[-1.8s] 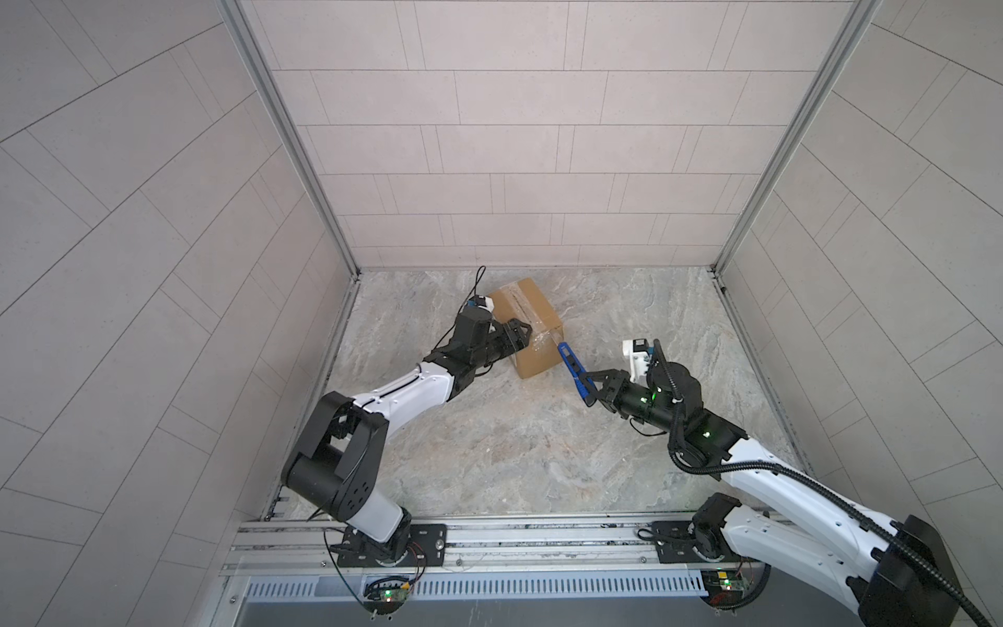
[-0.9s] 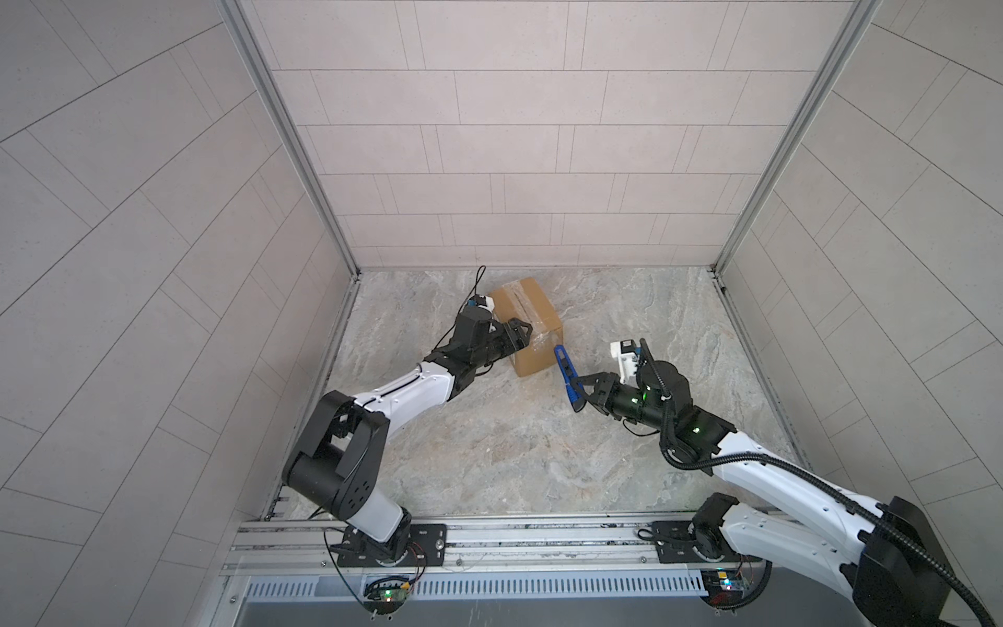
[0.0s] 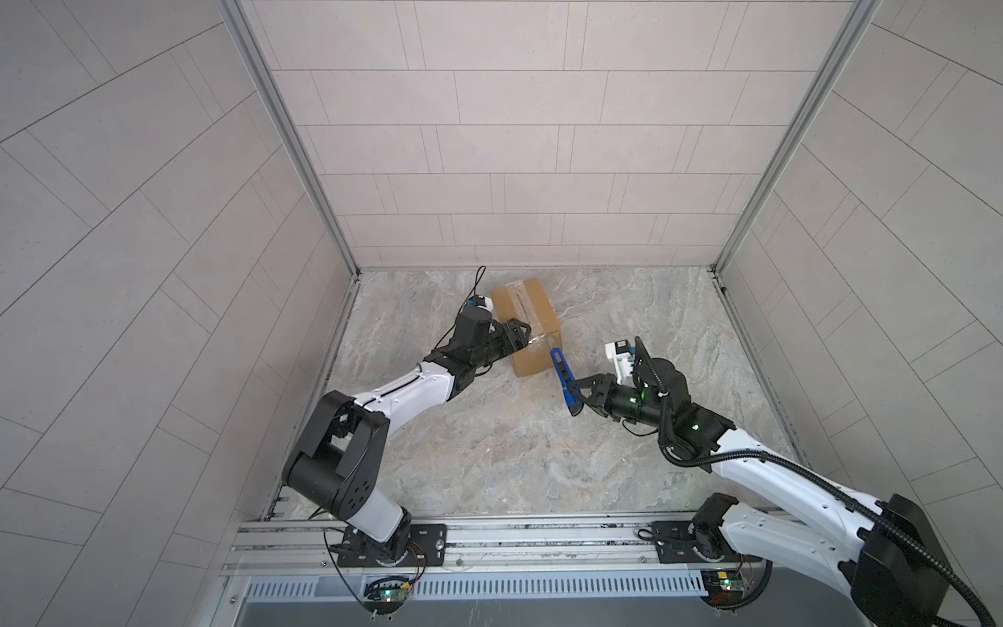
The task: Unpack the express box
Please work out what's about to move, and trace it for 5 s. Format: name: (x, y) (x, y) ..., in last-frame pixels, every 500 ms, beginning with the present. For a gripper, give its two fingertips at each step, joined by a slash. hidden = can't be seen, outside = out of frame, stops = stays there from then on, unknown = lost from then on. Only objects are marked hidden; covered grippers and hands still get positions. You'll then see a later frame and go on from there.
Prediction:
blue utility knife: (563, 376) (569, 378) (572, 373) (572, 369) (573, 363) (570, 361) (566, 359) (564, 356) (562, 352) (561, 359) (568, 375)
right gripper: (569, 382)/(577, 401) (575, 382)/(583, 401) (578, 379)/(585, 398) (578, 374)/(585, 393) (579, 368)/(586, 387) (575, 367)/(583, 386) (570, 365)/(578, 384) (569, 363)/(576, 381) (566, 358)/(573, 377) (567, 364)/(575, 384) (573, 379)/(582, 398)

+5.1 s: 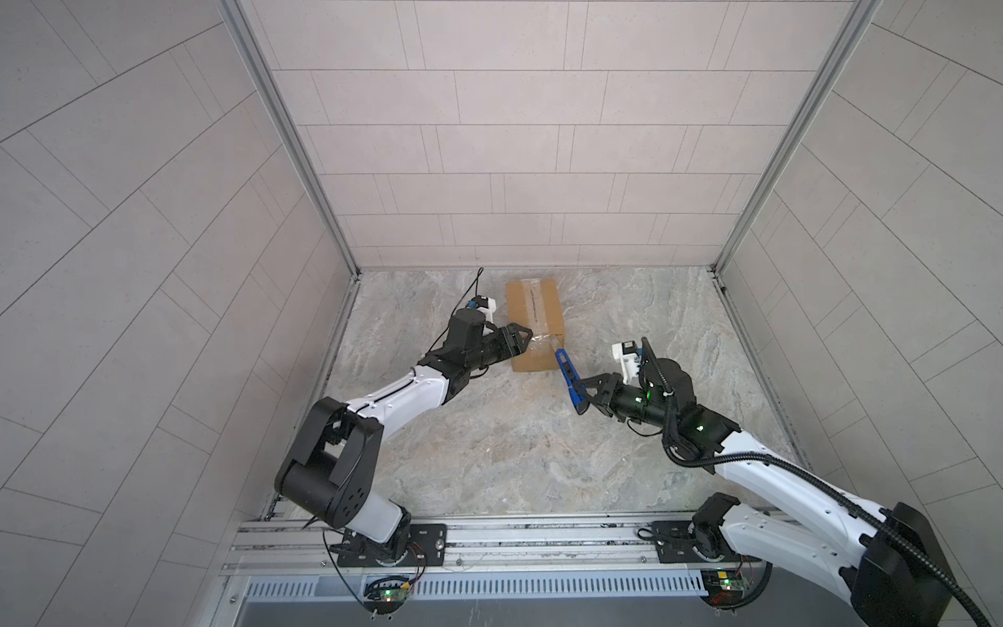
blue utility knife: (569, 378) (567, 376) (566, 371) (568, 366) (562, 358) stops
left gripper: (533, 331)/(525, 348) (531, 313)/(523, 331) (528, 313)/(522, 329) (529, 313)/(522, 330) (527, 312)/(519, 328) (524, 310)/(517, 326) (523, 310)/(518, 326) (525, 312)/(520, 328) (530, 314)/(524, 331) stops
right gripper: (574, 382)/(583, 401) (572, 381)/(581, 400) (570, 378)/(578, 397) (573, 371)/(578, 391) (567, 364)/(573, 383) stops

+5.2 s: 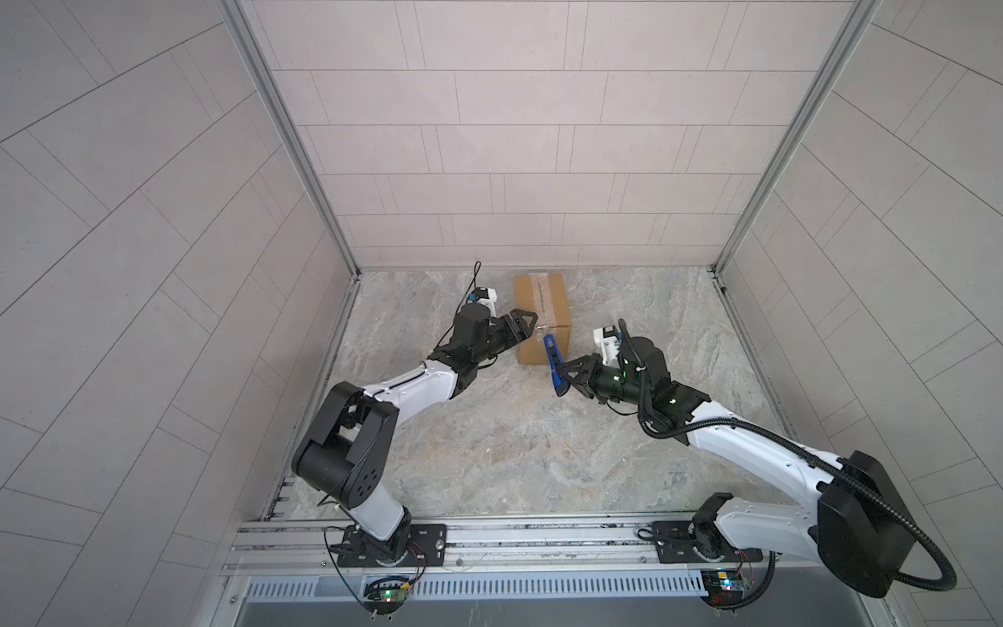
blue utility knife: (555, 361) (549, 365) (580, 375) (614, 381) (607, 373) (600, 346) (614, 336) (625, 361) (603, 361) (592, 358) (581, 355)
left gripper: (538, 315)/(531, 332) (545, 317)/(536, 335) (544, 319)/(536, 337) (522, 304)/(517, 323) (524, 289)/(517, 307) (533, 301)/(523, 320) (529, 313)/(520, 335) (516, 292)/(509, 312) (541, 298)/(531, 317) (540, 308)/(530, 329) (539, 317)/(529, 342)
right gripper: (558, 365)/(564, 384) (553, 368)/(561, 387) (585, 379)/(592, 399) (619, 387)/(625, 408) (611, 376)/(617, 396) (603, 351)/(608, 370) (617, 341)/(623, 360) (630, 367)/(636, 386) (608, 365)/(614, 384) (598, 362)/(604, 381) (587, 360)/(594, 379)

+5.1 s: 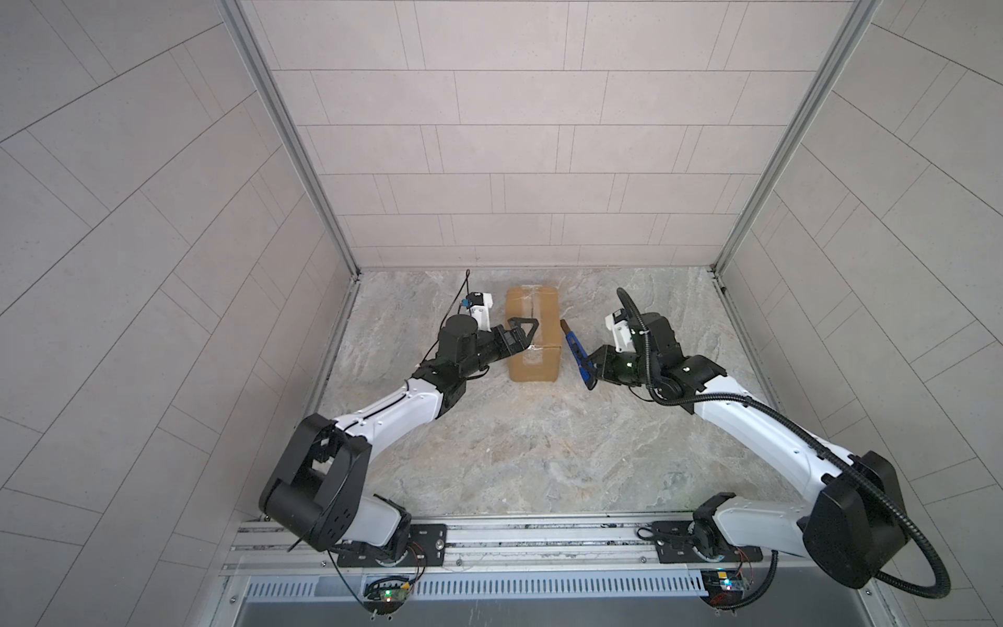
blue utility knife: (578, 354) (592, 364) (572, 394) (566, 393) (567, 393) (568, 393) (570, 392) (570, 392) (570, 389) (570, 389) (575, 376)
right gripper: (585, 359)/(591, 378) (602, 371)/(611, 393) (581, 401)/(589, 421) (576, 402)/(583, 422) (575, 401)/(583, 422) (576, 401)/(584, 422) (578, 400)/(586, 420) (578, 399)/(586, 420) (578, 397)/(586, 419) (578, 397)/(586, 419) (582, 383)/(588, 404)

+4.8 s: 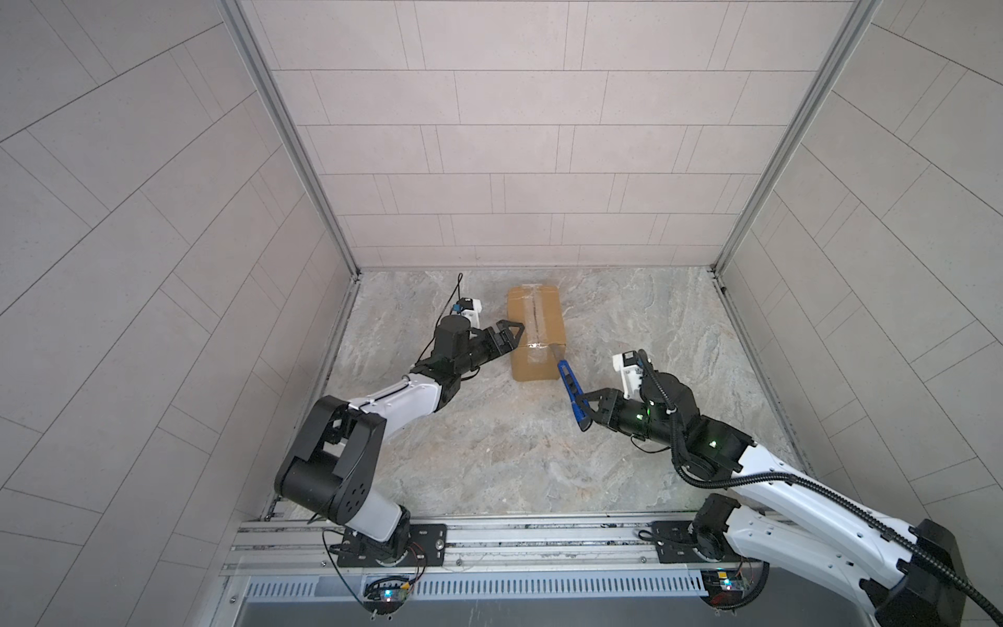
brown cardboard box: (538, 331) (538, 331) (538, 332) (540, 347) (545, 365) stops
blue utility knife: (570, 389) (579, 361) (581, 346) (581, 362) (595, 388) (615, 407) (618, 424) (608, 442) stops
left gripper: (525, 323)/(517, 345) (528, 321)/(519, 342) (532, 324)/(524, 344) (539, 346)/(532, 367) (542, 366)/(534, 393) (538, 364)/(530, 396) stops
right gripper: (578, 397)/(586, 419) (586, 368)/(591, 387) (588, 352)/(591, 370) (588, 369)/(591, 388) (603, 396)/(608, 417) (626, 414)/(635, 438) (629, 432)/(642, 455) (621, 448)/(634, 469) stops

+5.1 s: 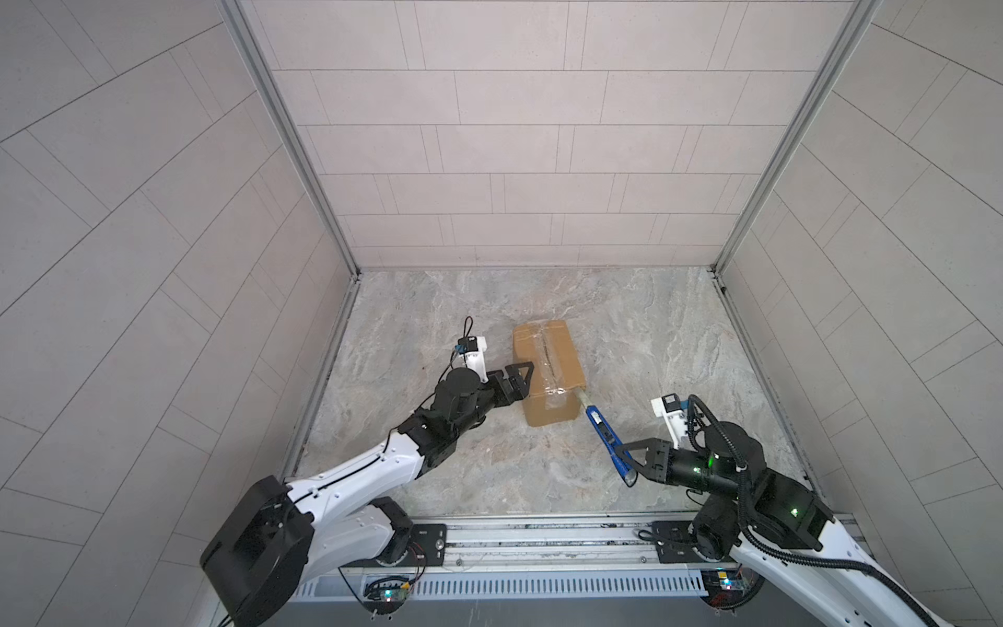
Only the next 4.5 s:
blue utility knife: (607, 439) (608, 439) (605, 439) (604, 436) (602, 431) (597, 425) (592, 420) stops
left gripper: (533, 362)/(527, 395) (535, 362)/(529, 394) (539, 364)/(533, 393) (550, 368)/(544, 397) (557, 369)/(551, 399) (559, 367)/(551, 398) (559, 367)/(551, 398) (558, 365)/(550, 395) (555, 360)/(549, 390) (557, 342)/(549, 372)
right gripper: (619, 445)/(632, 467) (619, 445)/(632, 467) (616, 445)/(629, 466) (613, 442)/(625, 463) (610, 438)/(620, 458) (605, 433)/(615, 453) (600, 428)/(609, 449) stops

